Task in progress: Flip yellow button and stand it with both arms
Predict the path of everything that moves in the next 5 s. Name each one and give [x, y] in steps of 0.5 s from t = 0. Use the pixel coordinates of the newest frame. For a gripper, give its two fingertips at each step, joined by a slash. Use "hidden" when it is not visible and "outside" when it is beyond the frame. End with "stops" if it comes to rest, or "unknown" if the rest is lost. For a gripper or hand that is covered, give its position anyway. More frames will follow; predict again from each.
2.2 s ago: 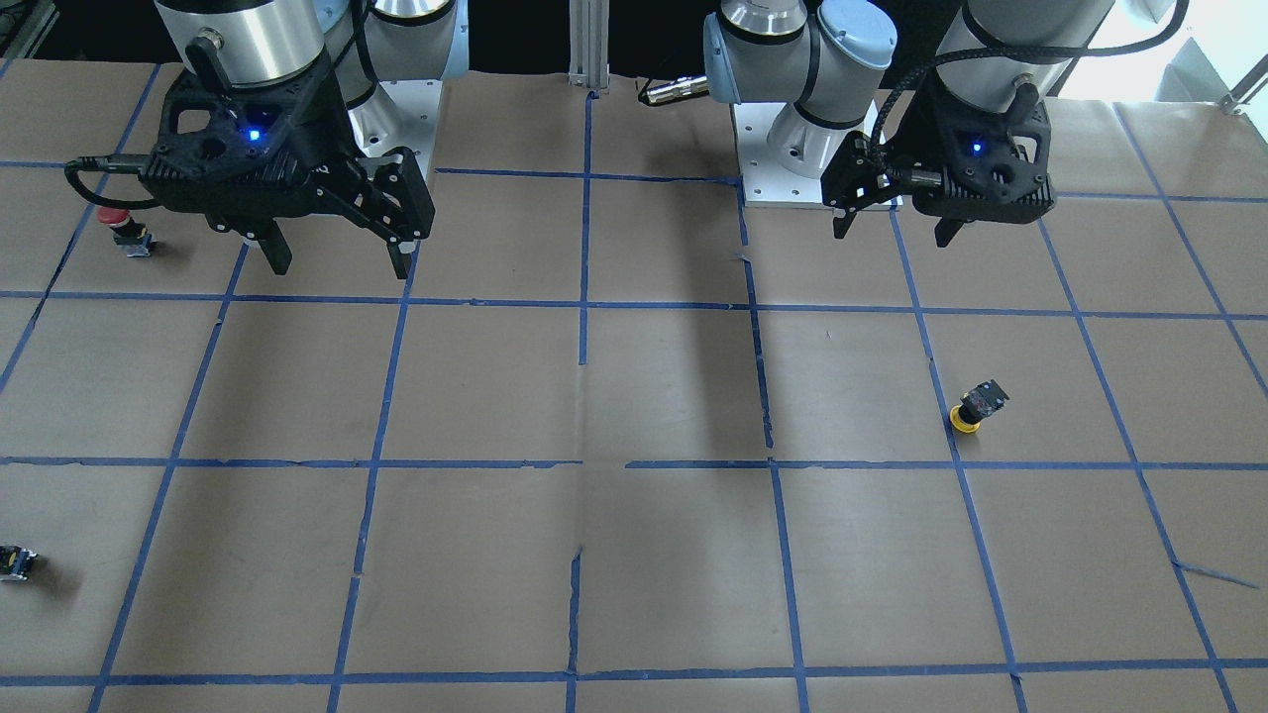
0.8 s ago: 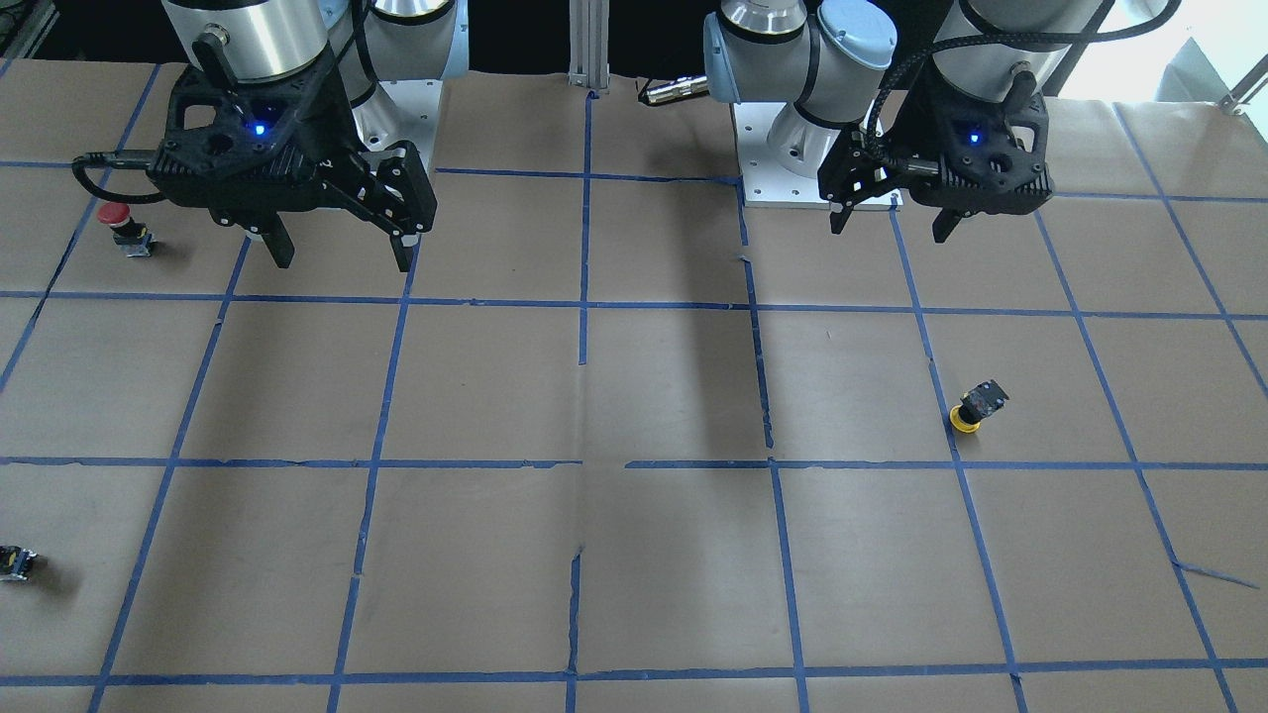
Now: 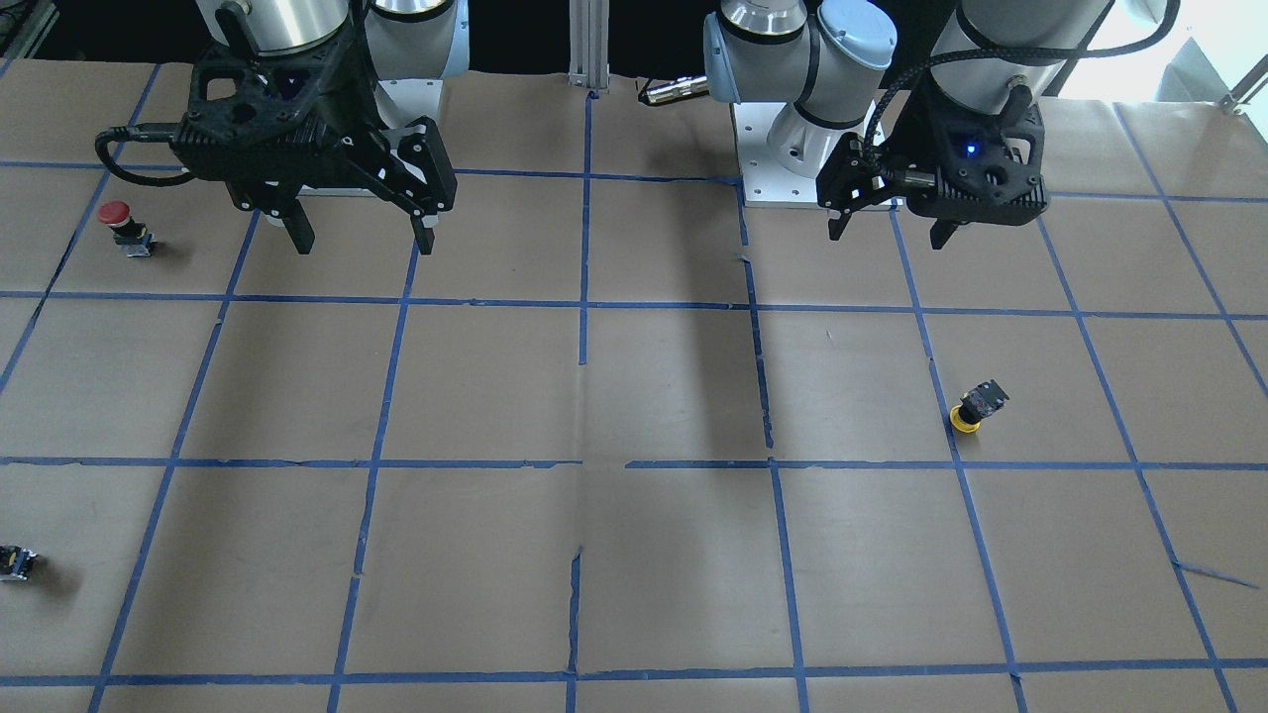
yellow push button: [979, 406] [979, 406] [979, 406] [979, 406] [979, 406] [979, 406] [979, 406] [979, 406] [972, 402] [953, 411] [880, 399]
robot's left gripper: [928, 243]/[836, 235] [931, 248]/[840, 239] [938, 258]/[847, 251] [1003, 294]/[918, 297] [1089, 375]/[1016, 387] [1057, 406]/[994, 419] [1030, 392]/[973, 407] [1017, 388]/[965, 407] [985, 388]/[966, 394] [987, 395]/[969, 403] [909, 380]/[900, 392]
robot's right gripper: [423, 248]/[314, 247] [432, 239]/[323, 242] [434, 244]/[326, 247] [434, 245]/[326, 250] [433, 246]/[324, 251] [432, 246]/[323, 252] [432, 246]/[323, 252] [432, 247]/[323, 252] [431, 247]/[322, 252] [418, 249]/[308, 253] [360, 243]/[259, 245]

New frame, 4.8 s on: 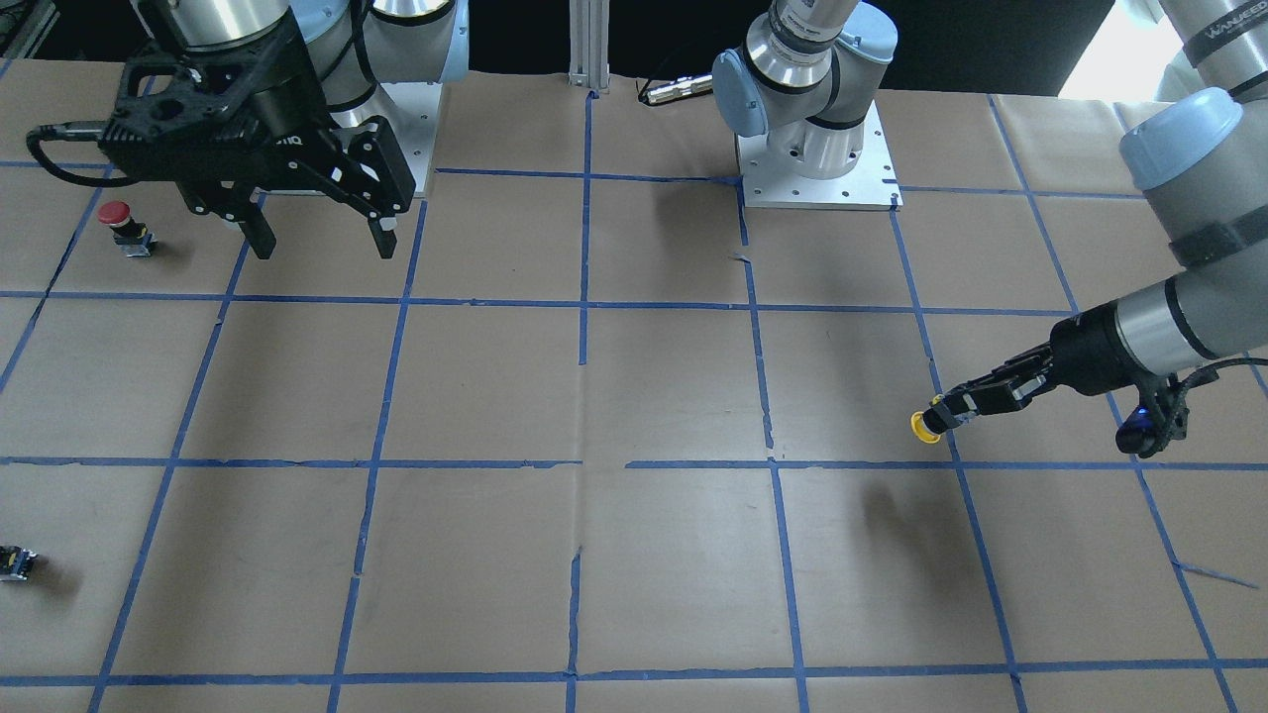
yellow push button: [943, 416] [816, 382] [690, 349] [587, 282] [533, 230] [502, 191] [491, 173] [486, 165] [482, 159] [482, 181] [468, 212]
robot's left gripper: [959, 393]/[946, 404] [841, 363]/[837, 377] [707, 320]/[708, 336] [614, 261]/[617, 280] [572, 195]/[576, 214] [541, 166]/[542, 185] [526, 147]/[526, 166] [523, 140]/[523, 158] [523, 133]/[522, 151] [545, 96]/[547, 150] [642, 193]/[619, 234]
robot's right gripper: [387, 251]/[277, 252] [332, 229]/[249, 233] [335, 202]/[308, 223] [384, 161]/[399, 202] [409, 172]/[431, 218] [430, 165]/[445, 221] [442, 171]/[454, 226] [458, 173]/[465, 208] [460, 171]/[466, 199] [457, 174]/[462, 202] [447, 223]/[440, 247]

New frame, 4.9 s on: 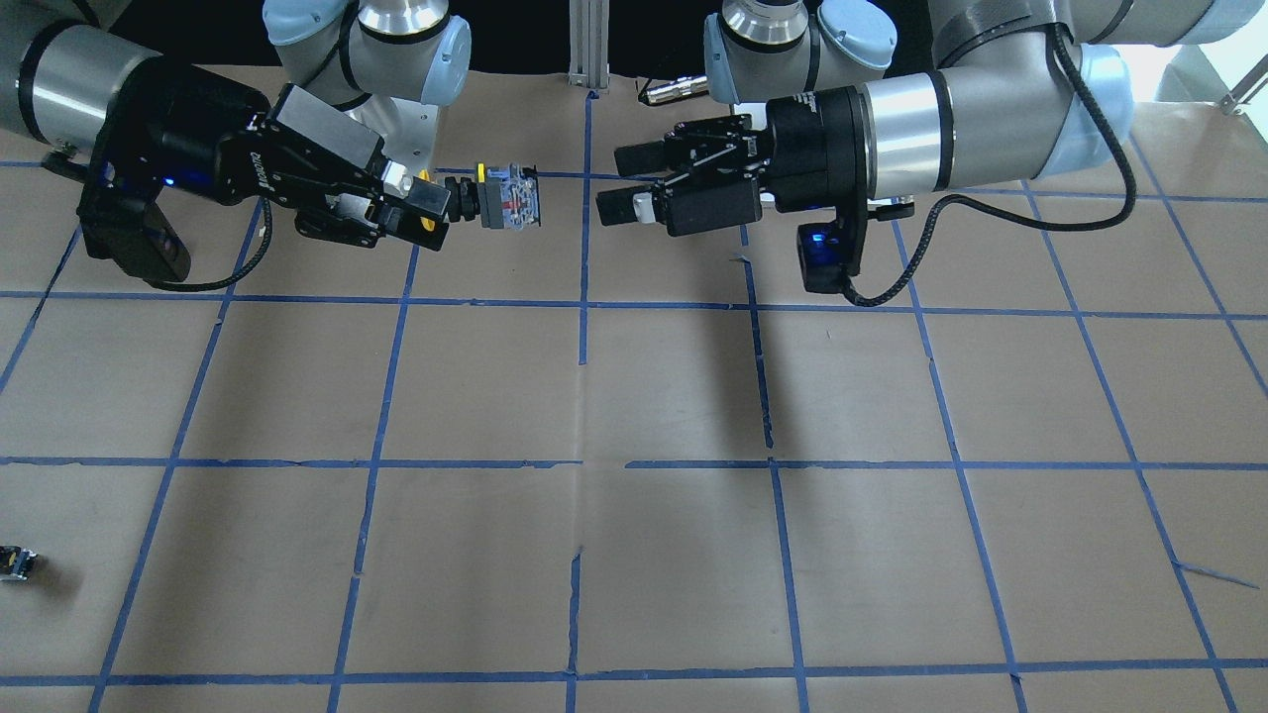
yellow push button: [483, 200] [412, 252] [321, 288] [205, 296] [150, 319] [96, 342] [78, 357] [75, 369] stops
robot's left gripper: [611, 161]/[595, 205] [762, 278]/[720, 312] [903, 307]/[826, 324] [933, 263]/[843, 262] [928, 262]/[840, 261] [931, 265]/[843, 265] stops
robot's right gripper: [450, 206]/[447, 232] [416, 278]/[394, 293] [337, 292]/[304, 303] [192, 303]/[158, 305] [118, 341]/[87, 336] [71, 355]/[47, 338] [35, 385]/[14, 365] [44, 385]/[25, 365] [49, 386]/[28, 364] [50, 387]/[12, 347] [15, 365]/outside

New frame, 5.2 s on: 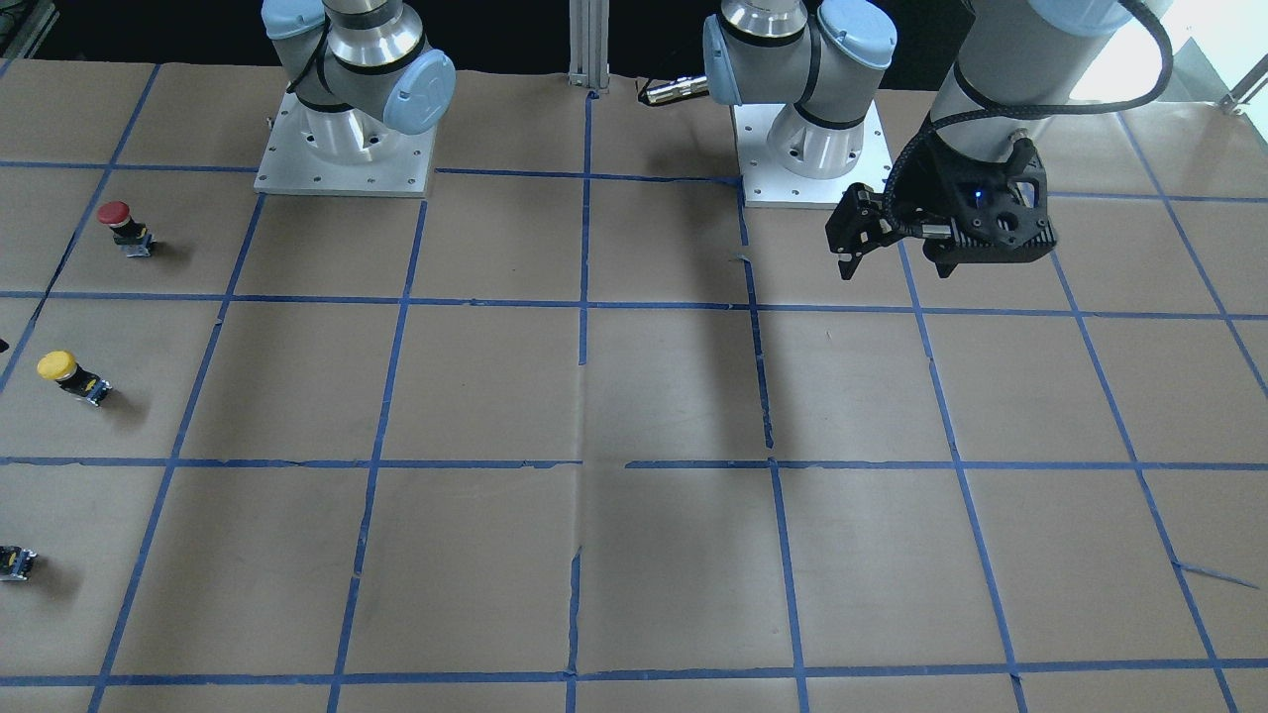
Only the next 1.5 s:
robot's right gripper: outside [63, 318]/outside [318, 252]/[204, 252] [373, 245]/[266, 251]

